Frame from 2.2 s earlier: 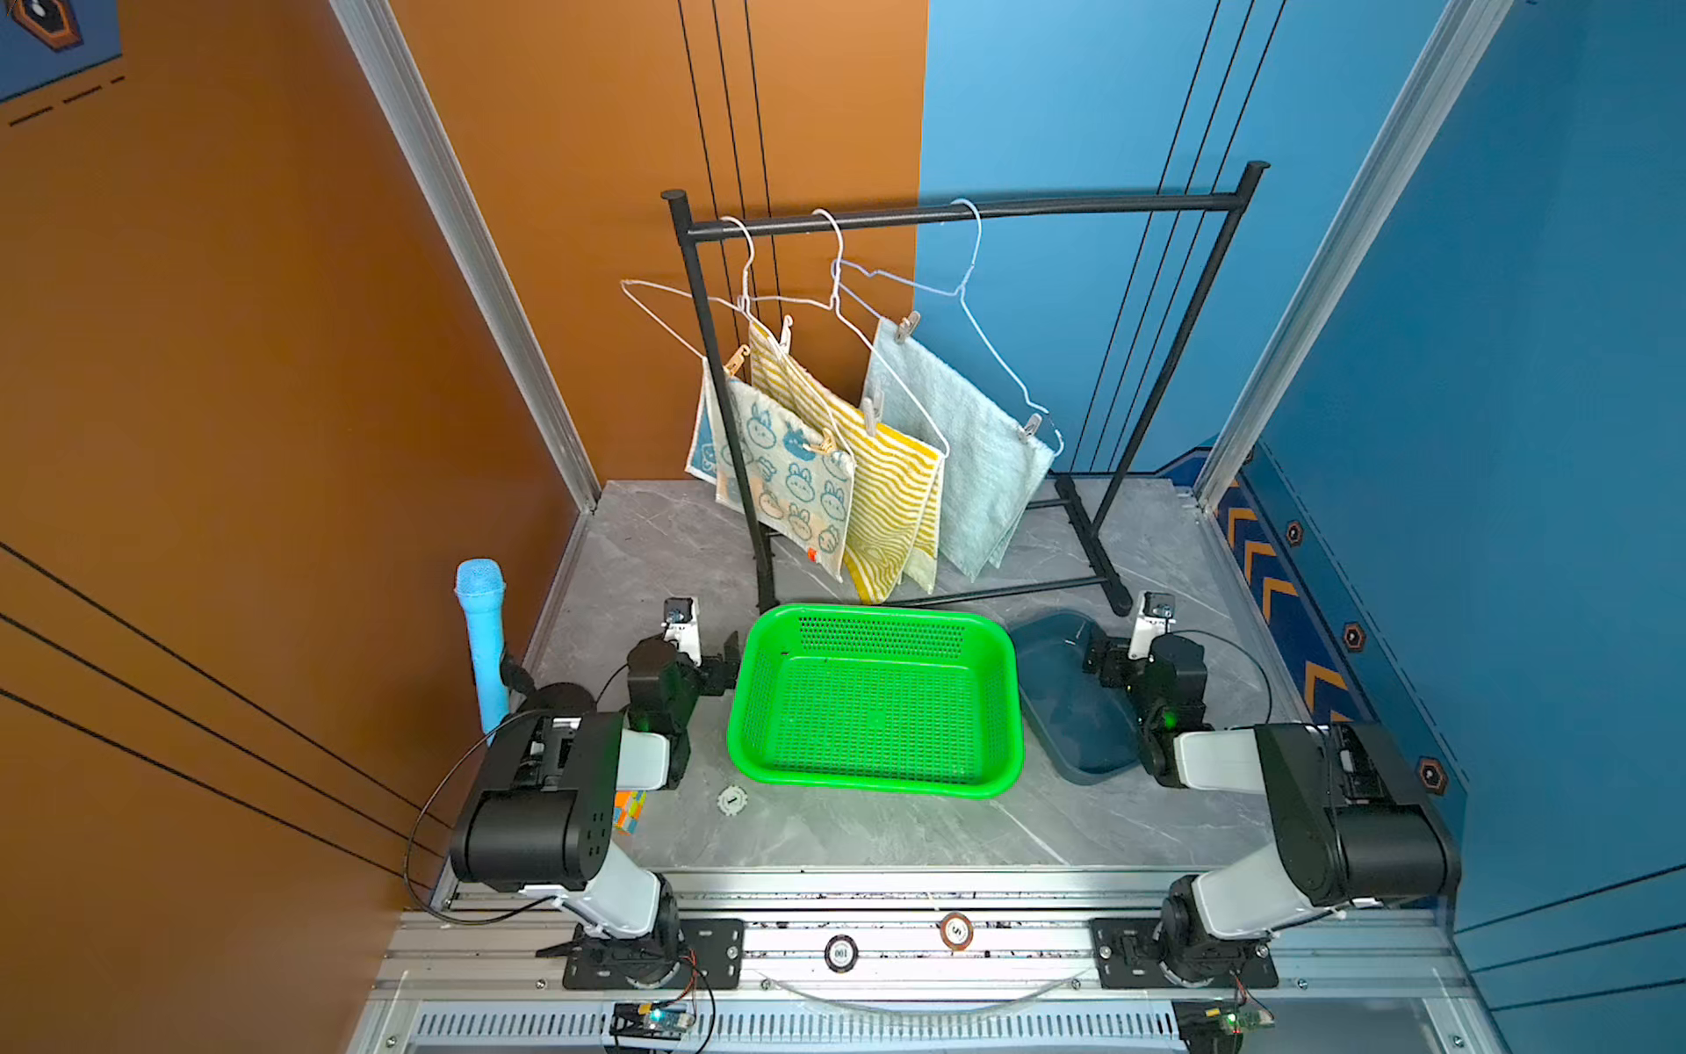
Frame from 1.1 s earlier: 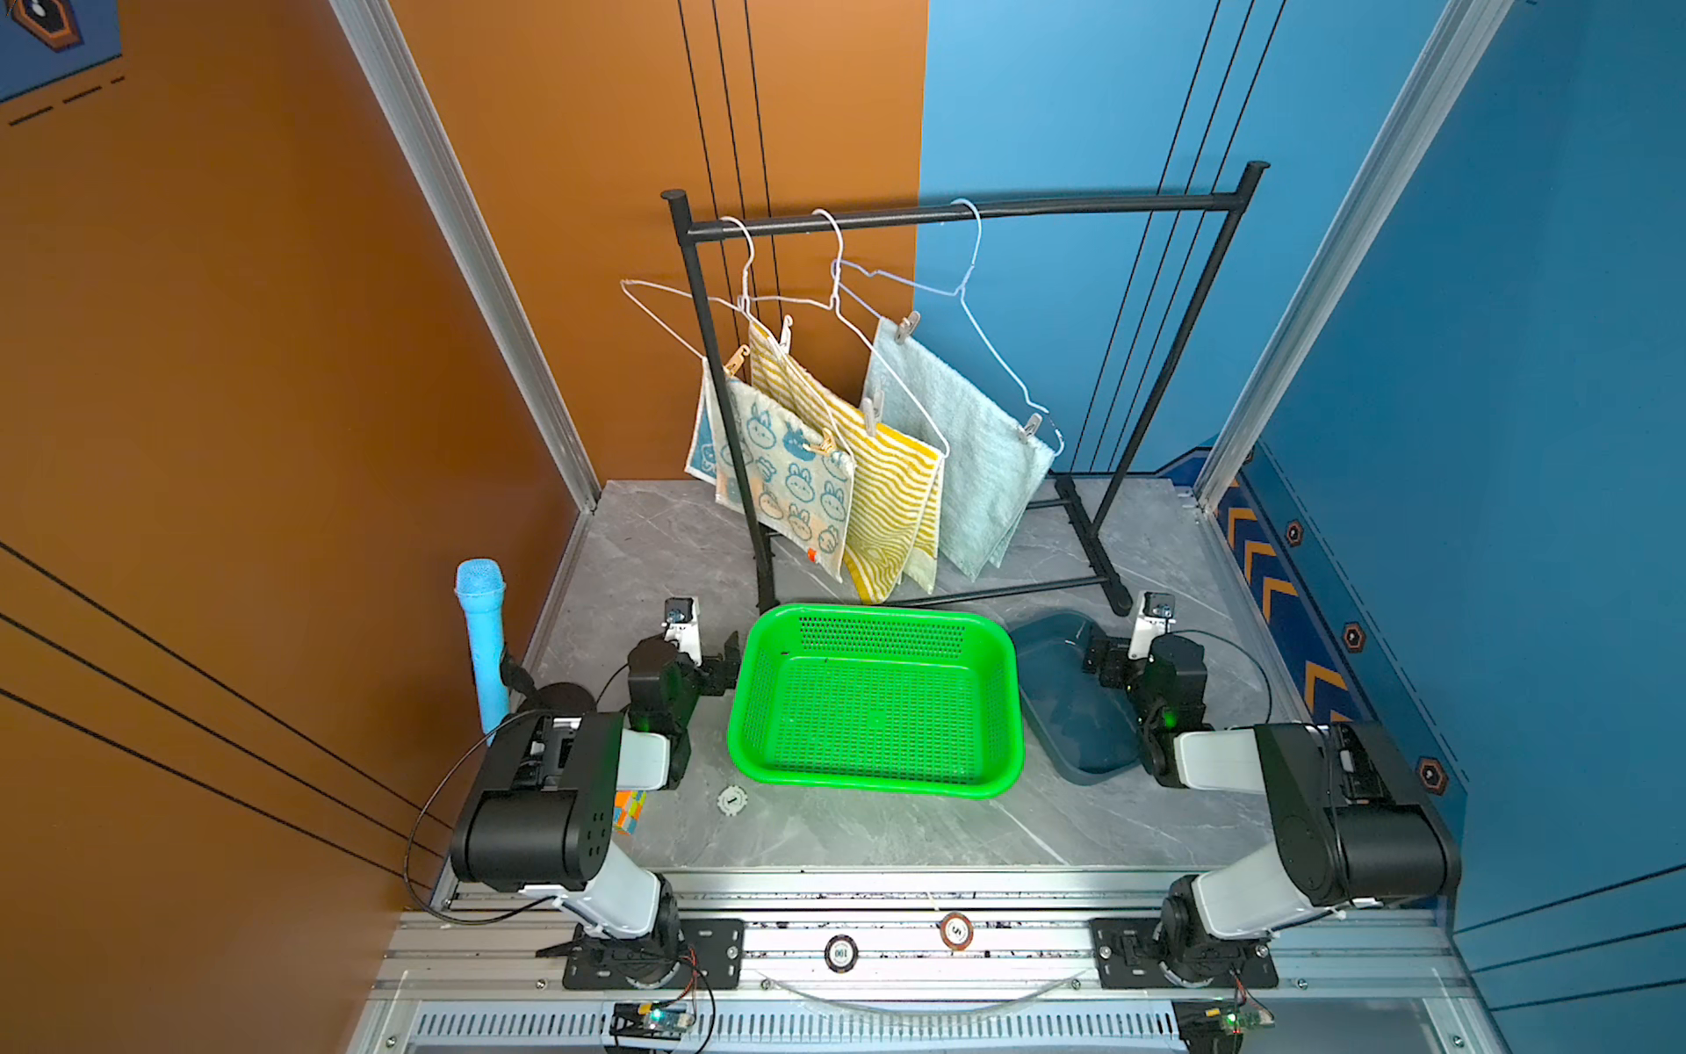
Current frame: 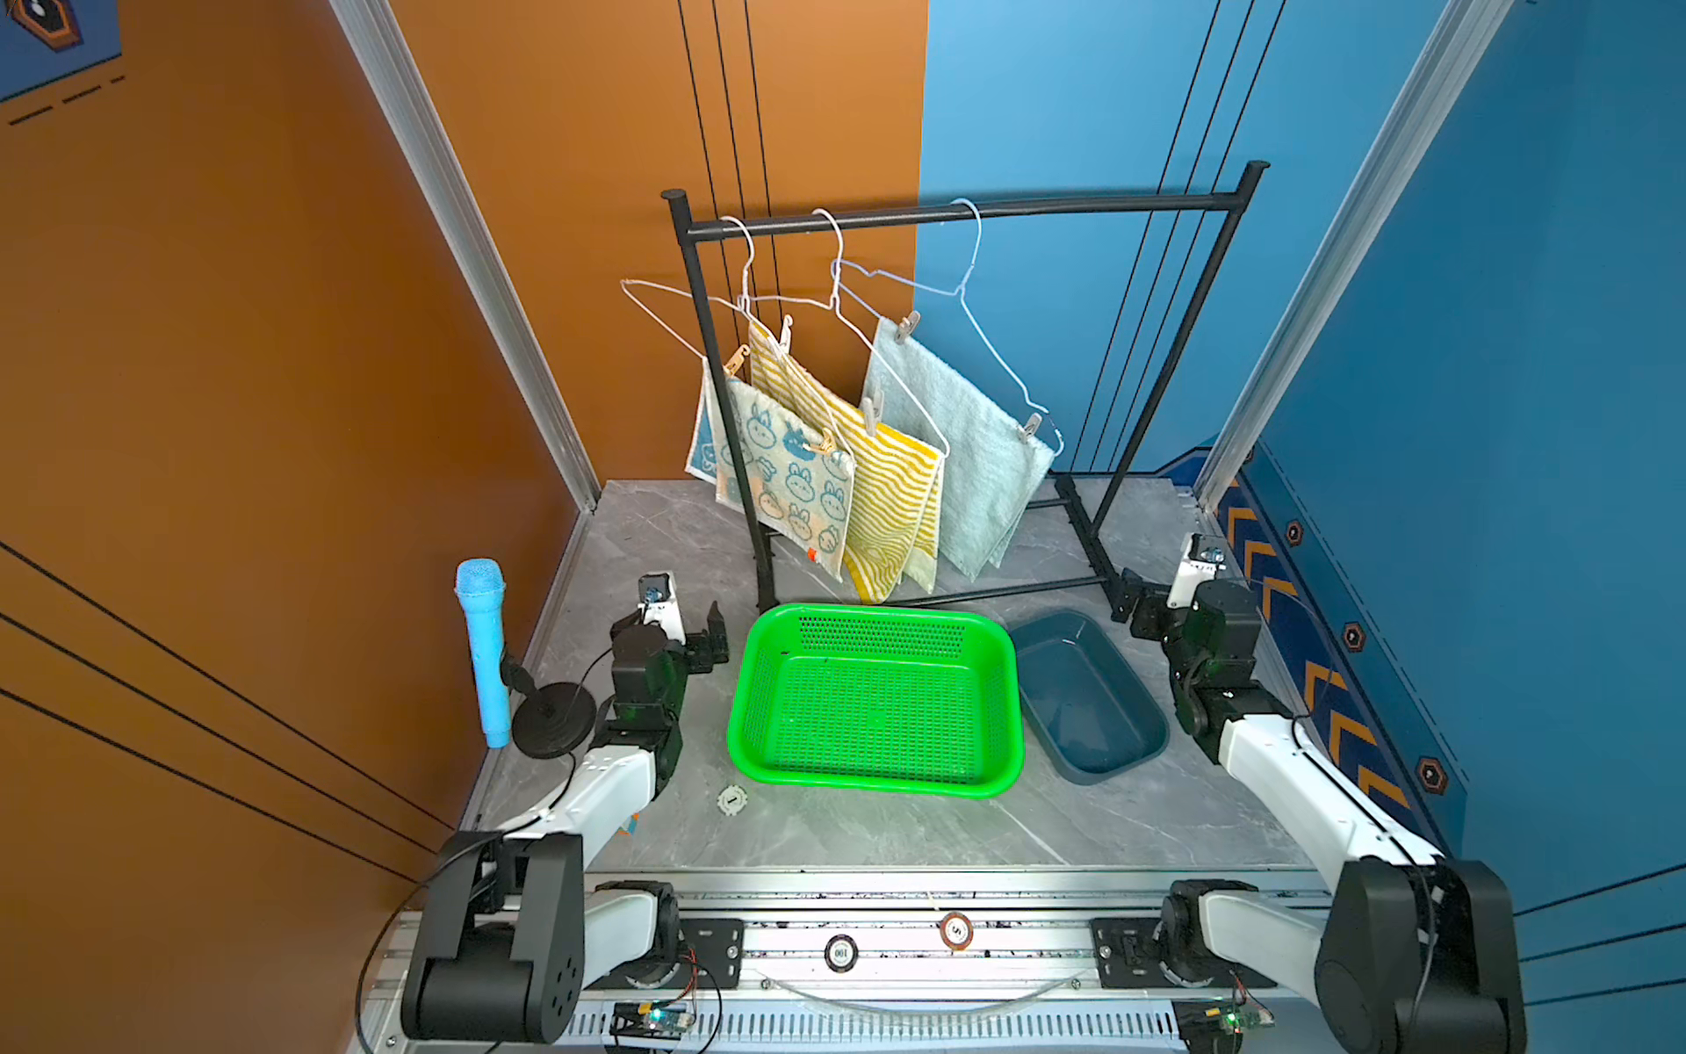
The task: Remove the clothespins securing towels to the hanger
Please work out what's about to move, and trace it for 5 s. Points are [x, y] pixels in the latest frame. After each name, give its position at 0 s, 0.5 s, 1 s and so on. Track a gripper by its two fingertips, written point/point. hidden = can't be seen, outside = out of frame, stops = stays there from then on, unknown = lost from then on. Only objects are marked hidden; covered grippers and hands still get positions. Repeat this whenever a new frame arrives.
green plastic basket: [875, 698] [875, 698] [880, 697] [903, 692] stops
light blue towel: [959, 448] [959, 448] [959, 448] [959, 448] [959, 448] [959, 448] [959, 448] [959, 448] [960, 442] [964, 430] [993, 436]
white wire hanger: [956, 327] [956, 327] [956, 327] [956, 327] [956, 327] [956, 327] [956, 327] [956, 327] [965, 323] [984, 310] [1025, 302]
beige clothespin: [906, 327] [906, 327] [906, 327] [906, 327] [906, 327] [906, 327] [906, 327] [906, 327] [921, 317] [949, 296] [988, 287]
robot's left gripper: [647, 609]/[714, 606] [663, 612]/[723, 591] [738, 685]/[795, 665] [786, 706]/[844, 692] [758, 677]/[816, 658] [692, 633]/[755, 618] [676, 635]/[743, 626] [681, 626]/[748, 624] [683, 625]/[750, 625] [684, 626]/[751, 627] [687, 608]/[754, 612]
robot's right gripper: [1128, 573]/[1199, 584] [1124, 569]/[1193, 585] [1060, 631]/[1122, 647] [1045, 653]/[1103, 675] [1086, 654]/[1147, 678] [1059, 575]/[1126, 586] [1062, 449]/[1125, 450] [1012, 400]/[1055, 402] [1000, 387]/[1014, 387] [1003, 384]/[1004, 383] [1045, 364]/[1047, 363]

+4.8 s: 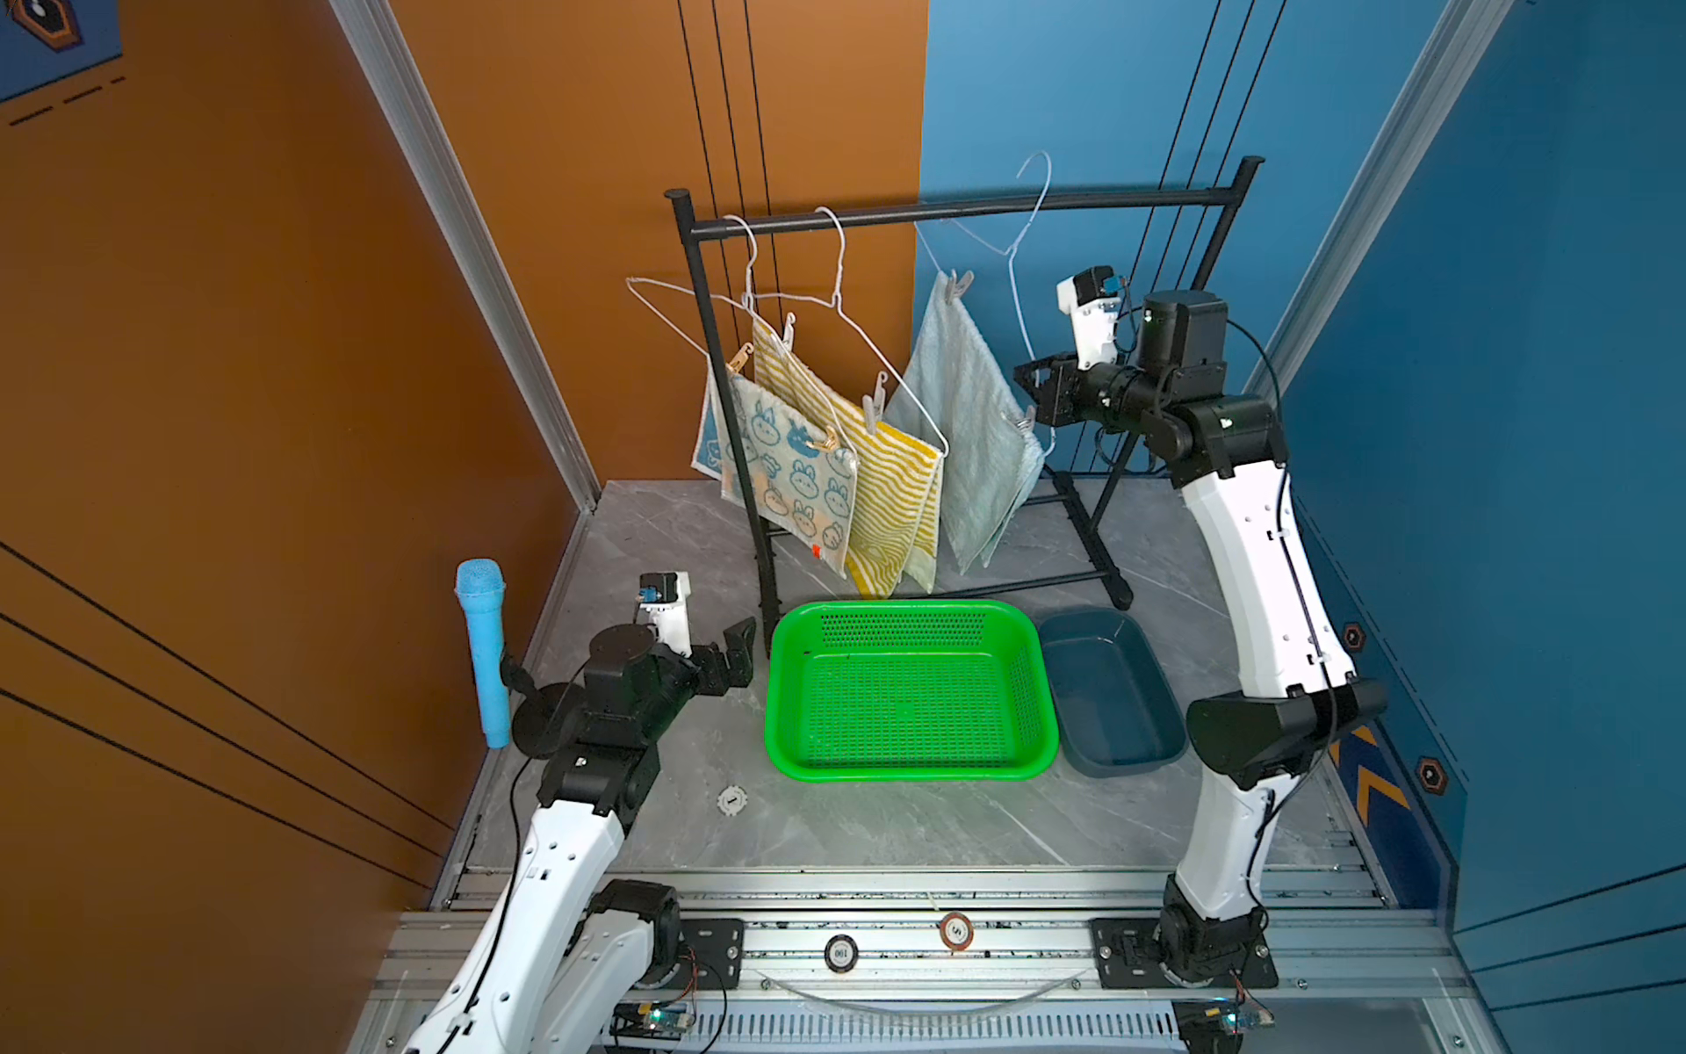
light blue towel: [967, 427] [1033, 451] [1005, 542] [978, 633] [943, 659] [935, 651] [930, 685] [925, 690] [920, 695] stops
white wire hanger: [993, 300] [1072, 306] [1033, 396] [993, 486] [898, 532] [885, 530] [896, 588] [891, 601] [886, 614] stops
grey clothespin: [1027, 419] [1106, 445] [1110, 540] [1113, 634] [1051, 651] [1033, 627] [1009, 677] [1007, 681] [1004, 684] [1004, 685] [1001, 659]
beige clothespin: [959, 285] [1033, 290] [980, 383] [927, 476] [838, 538] [833, 527] [846, 593] [836, 608] [827, 624] [822, 632] [819, 653]
robot's left gripper: [685, 620]/[752, 622] [702, 570]/[768, 584] [752, 539]/[815, 570] [701, 545]/[775, 575] [668, 561]/[747, 588] [670, 562]/[749, 588] [679, 564]/[753, 590] [774, 547]/[816, 591] [833, 545]/[851, 589] [858, 584]/[861, 596] [861, 597]/[862, 600]
robot's right gripper: [1019, 371]/[1021, 371] [1101, 388]/[1104, 387] [1166, 483]/[1169, 482] [1115, 588]/[1116, 586] [1001, 598]/[1002, 595] [982, 578]/[983, 575] [971, 636]/[971, 634] [964, 640]/[964, 638] [961, 652]/[961, 650] [961, 653]/[962, 651] [966, 664]/[975, 618]

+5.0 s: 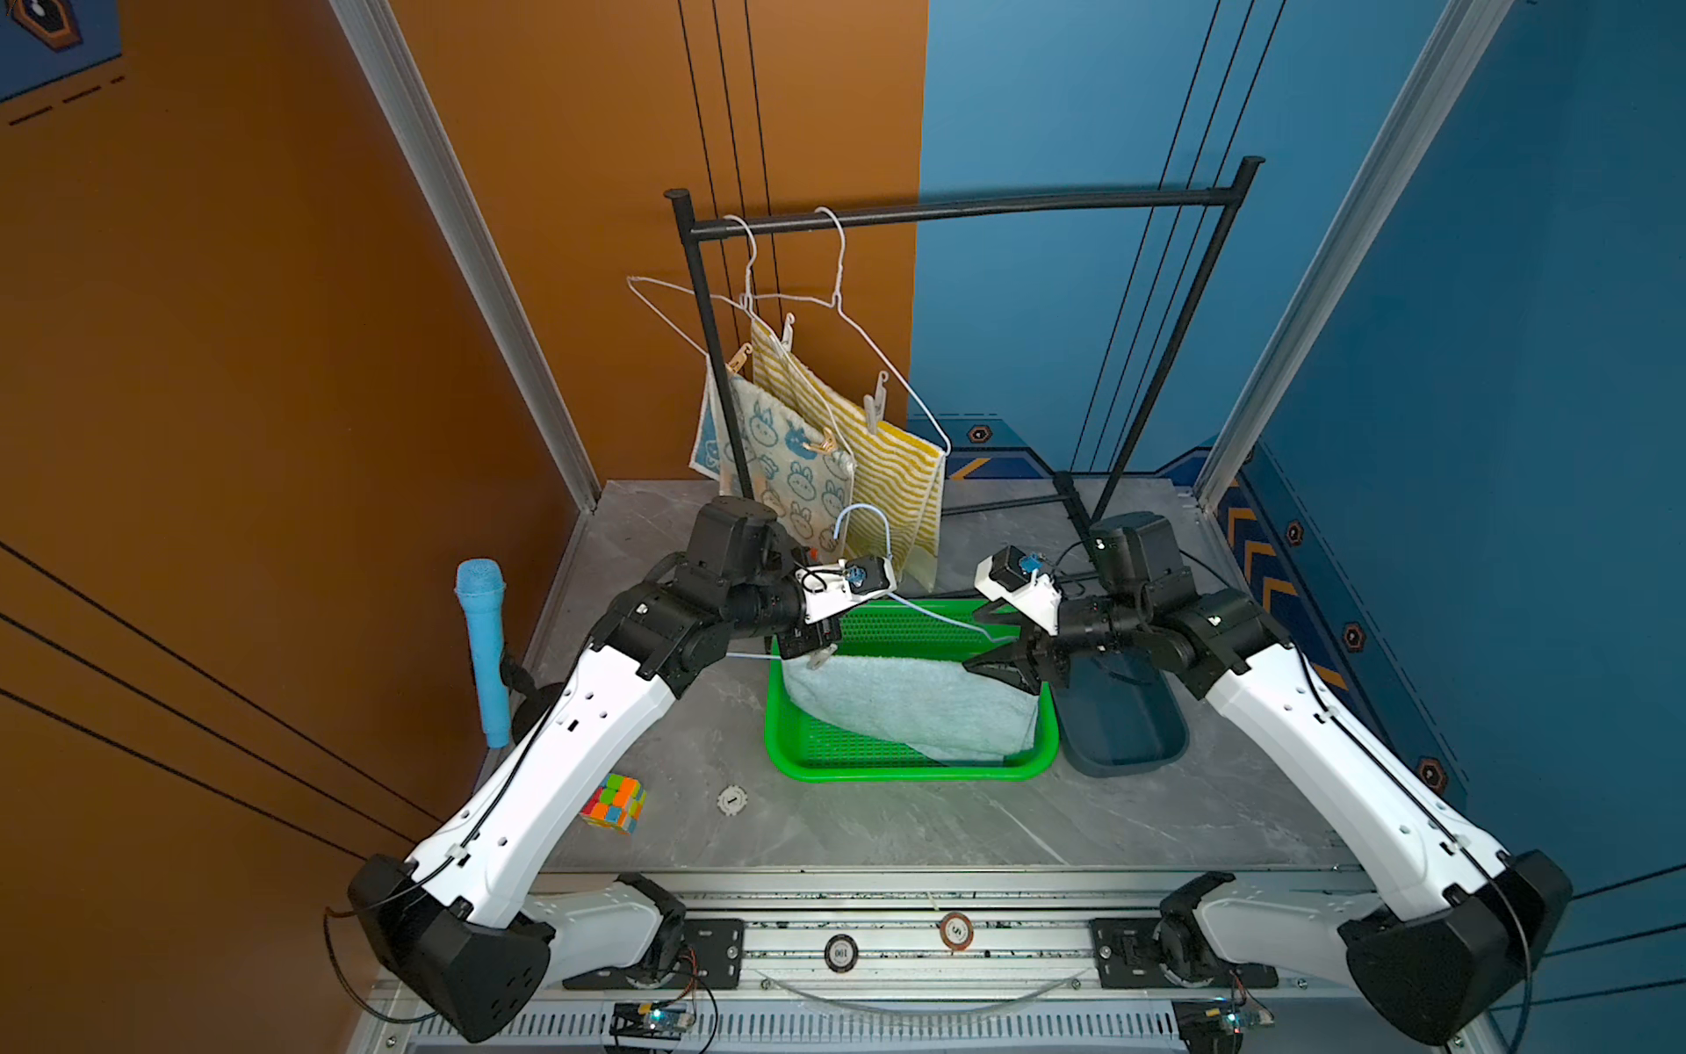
robot's right gripper: [966, 664]/[975, 618] [1019, 678]/[1052, 595] [1060, 704]/[1093, 620] [1049, 734]/[1067, 650] [1011, 719]/[1022, 636] [997, 712]/[1005, 631] [993, 704]/[1001, 624] [991, 704]/[995, 631] [994, 693]/[994, 641] [1000, 677]/[999, 643] [1001, 668]/[1000, 653]

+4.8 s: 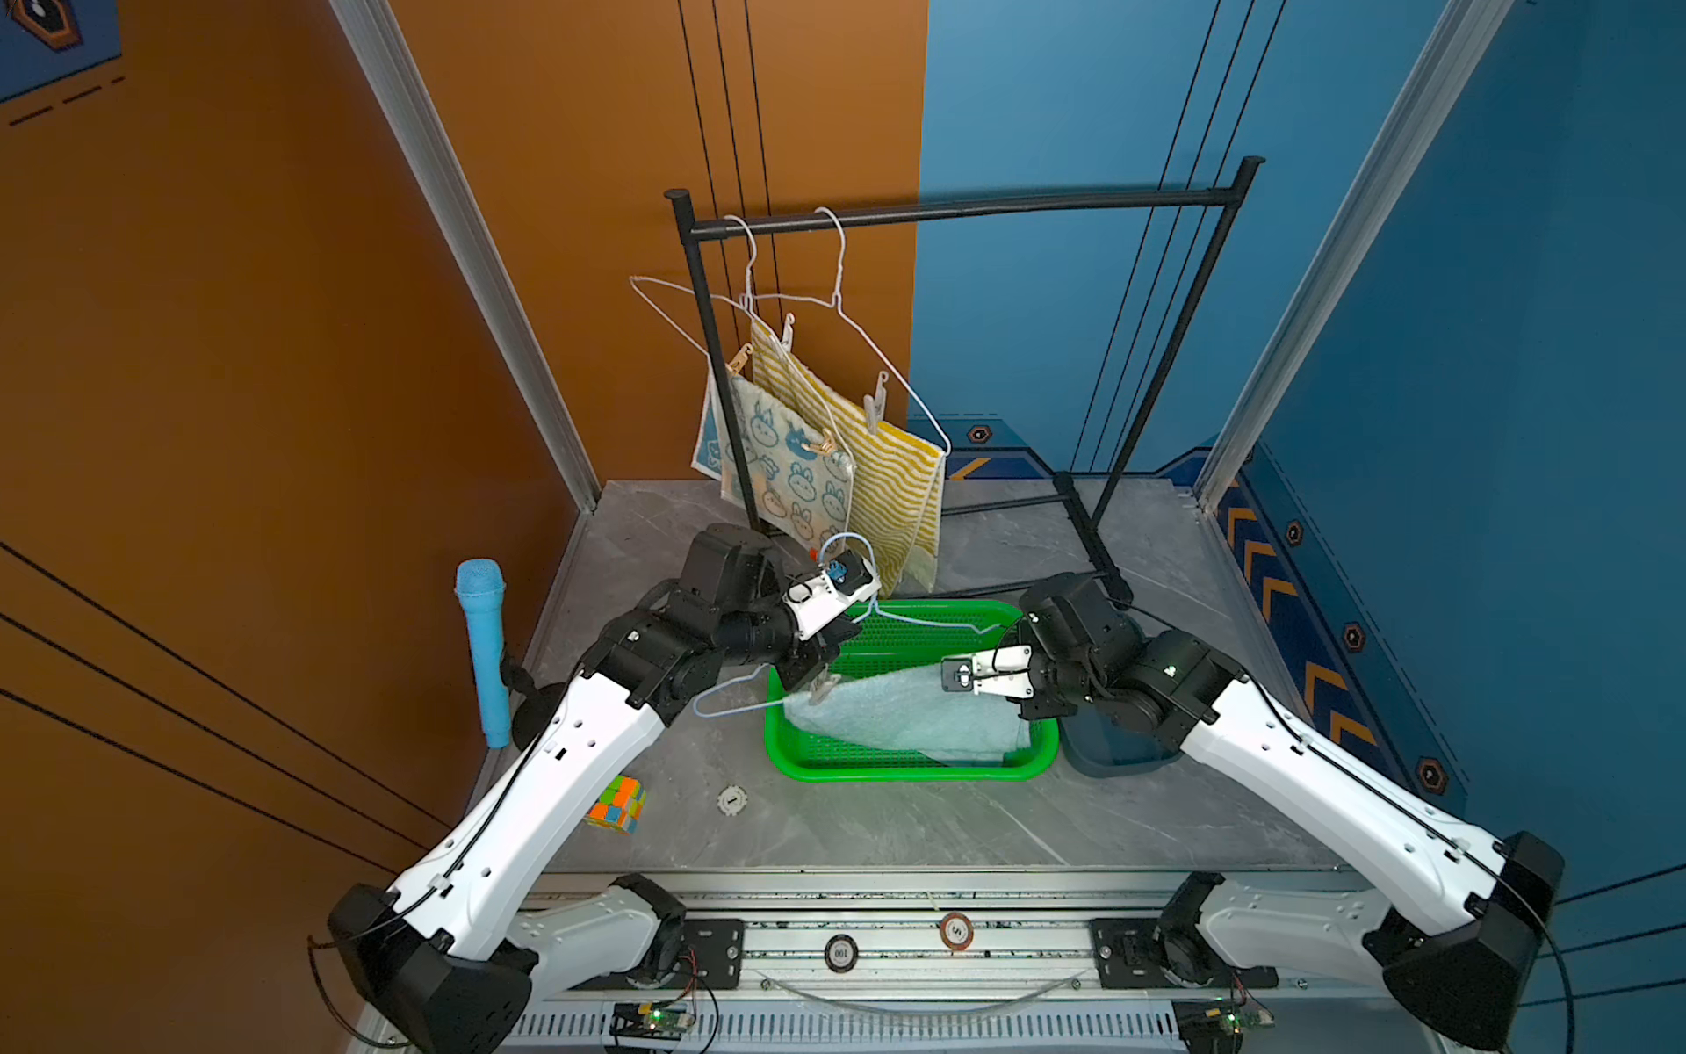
white wire hanger: [864, 638] [862, 638] [861, 638] [861, 640] [863, 644] [871, 647] [885, 650] [895, 651] stops
grey clothespin: [993, 656] [1008, 653] [1051, 654] [1084, 672] [1083, 695] [1079, 707] stops
robot's left gripper: [856, 626]/[857, 629] [856, 627]/[857, 630] [852, 625]/[854, 628] [856, 628]/[857, 630] [853, 630]/[854, 632] [861, 634]/[862, 637] [878, 634]/[879, 637] [888, 632]/[889, 635] stops
robot's right gripper: [1002, 671]/[1001, 647] [1004, 664]/[1004, 650] [1083, 639]/[1086, 629] [1114, 664]/[1120, 655] [1094, 685]/[1106, 671] [1085, 666]/[1120, 635] [1058, 642]/[1108, 582] [968, 690]/[987, 607] [921, 677]/[926, 619] [920, 640]/[921, 619] [914, 633]/[915, 624]

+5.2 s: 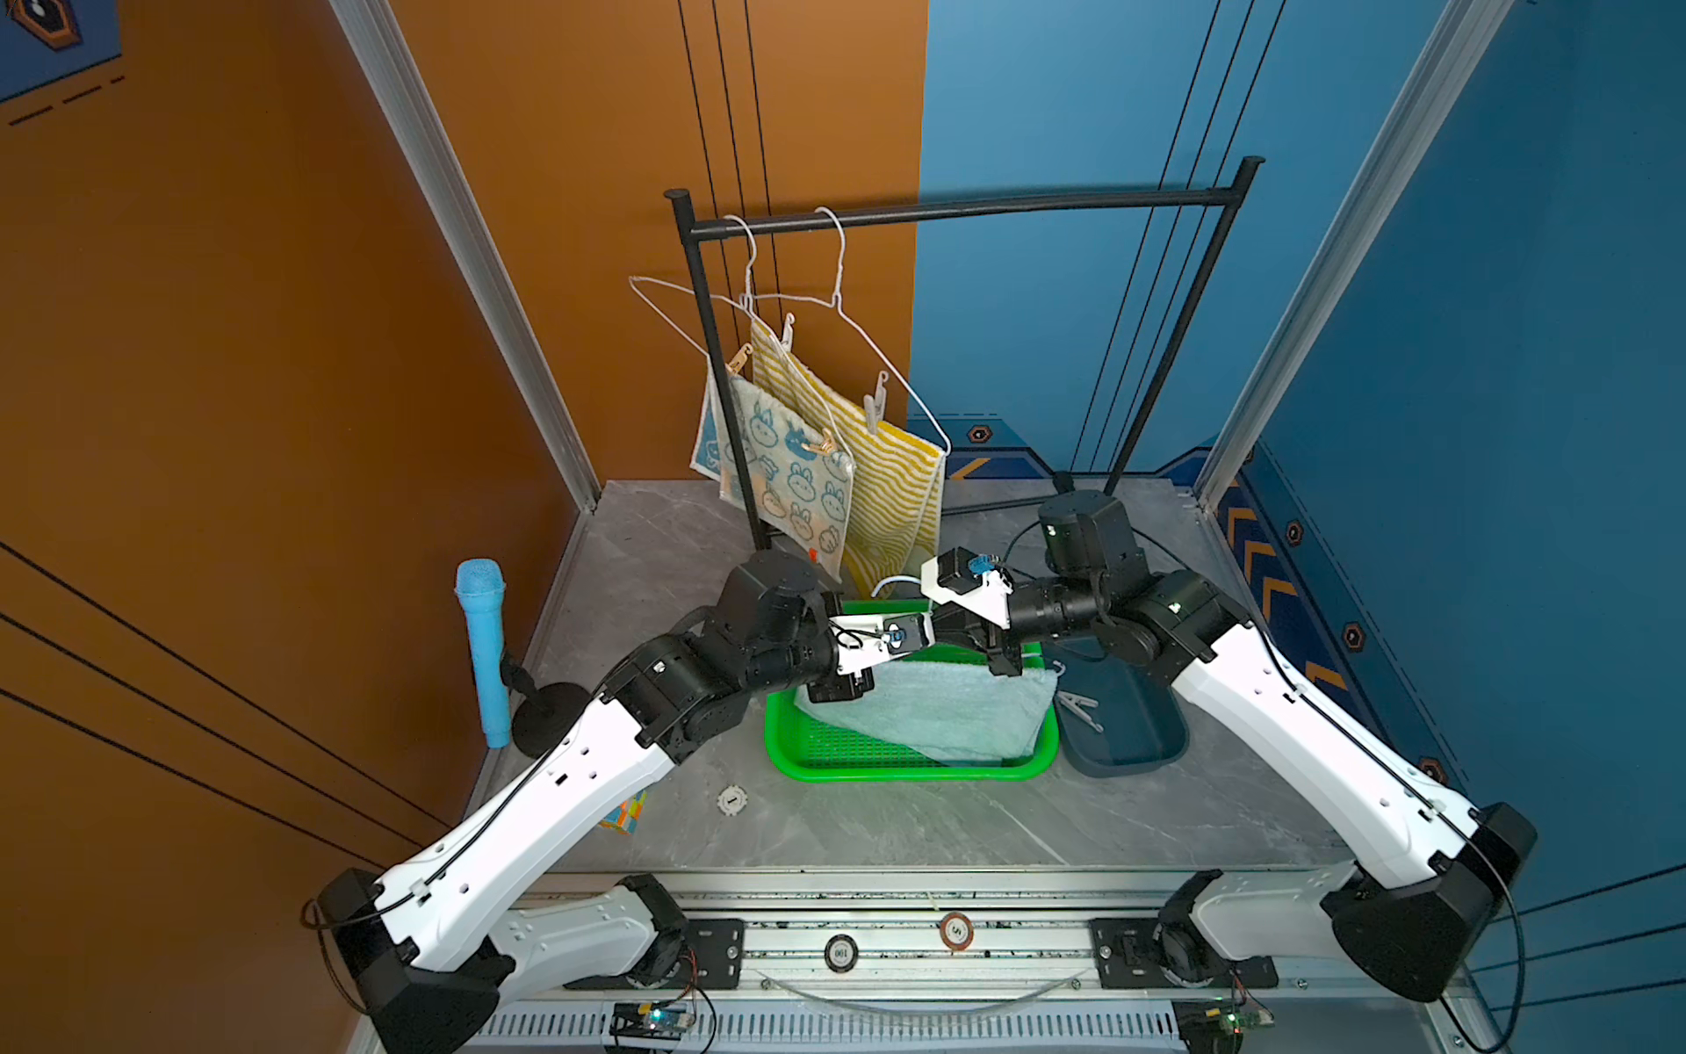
white wire hanger: [901, 651] [914, 651] [906, 670] [913, 683] [920, 689] [925, 693] [924, 693] [923, 692] [922, 690] [918, 690] [903, 696]
beige clothespin: hidden [848, 630] [854, 632] [858, 634] [862, 638] [864, 640] [863, 642] [861, 644] [849, 633] [828, 616] [825, 590]
robot's left gripper: [893, 631]/[894, 634] [828, 570]/[850, 614] [750, 539]/[787, 584] [823, 587]/[842, 645] [843, 613]/[851, 670] [858, 623]/[861, 674] [862, 637]/[863, 659] [863, 641]/[863, 655] [857, 637]/[858, 649] [823, 595]/[828, 607] [814, 578]/[822, 585]
robot's right gripper: [914, 631]/[914, 628] [918, 642]/[918, 639] [917, 674]/[917, 671] [923, 697]/[923, 695] [923, 710]/[922, 707] [923, 711]/[922, 709] [922, 711]/[922, 709] [923, 710]/[923, 707] [922, 703]/[922, 701] [901, 697]/[901, 694] [896, 702]/[899, 675]

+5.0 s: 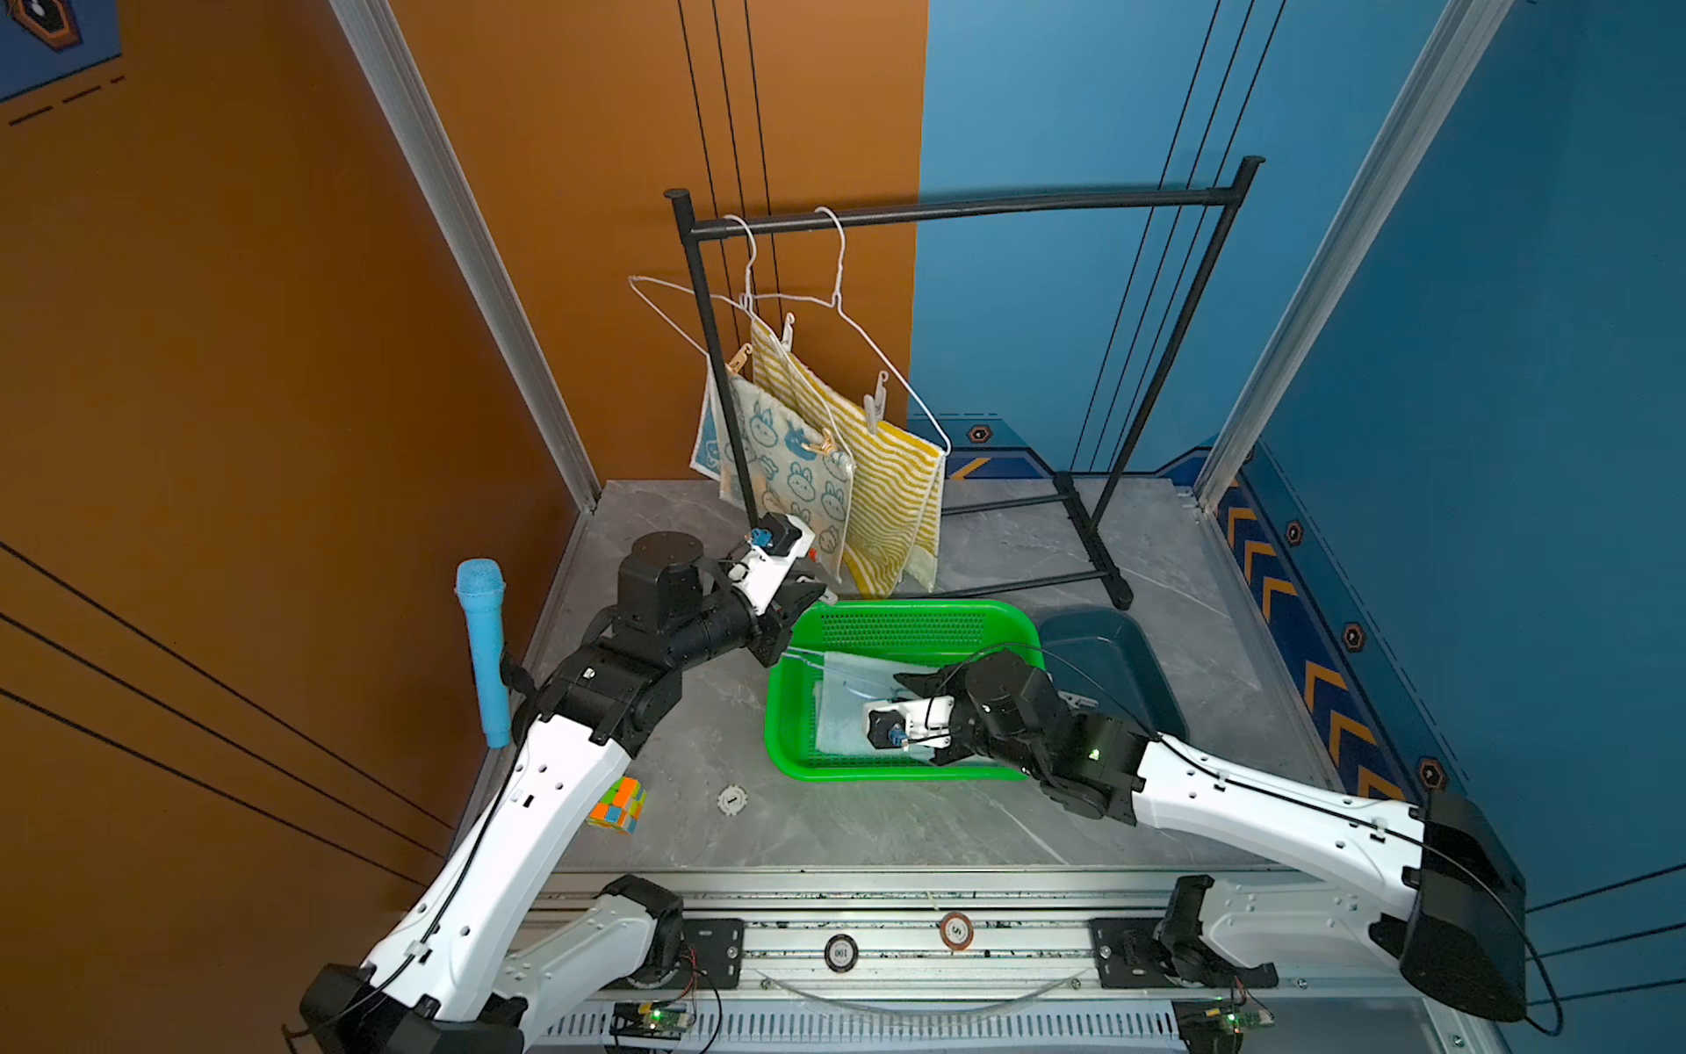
beige clothespin: [825, 590] [838, 582] [856, 590] [866, 598] [867, 603] [864, 603] [864, 603] [886, 596] [922, 585] hidden hidden
robot's left gripper: [814, 579]/[822, 587] [821, 567]/[829, 571] [838, 578]/[845, 578] [853, 587]/[860, 588] [864, 596]/[872, 598] [870, 596]/[877, 598] [865, 594]/[881, 597] [835, 571]/[869, 580] [745, 574]/[790, 585] [716, 628]/[762, 640] [710, 635]/[754, 646]
robot's right gripper: [896, 699]/[898, 676] [927, 729]/[943, 650] [916, 668]/[960, 593] [869, 652]/[896, 587] [862, 625]/[877, 586] [868, 609]/[873, 597] [869, 608]/[874, 597] [881, 607]/[886, 596] [946, 604]/[953, 595] [1082, 613]/[1092, 612] [1095, 660]/[1104, 661]

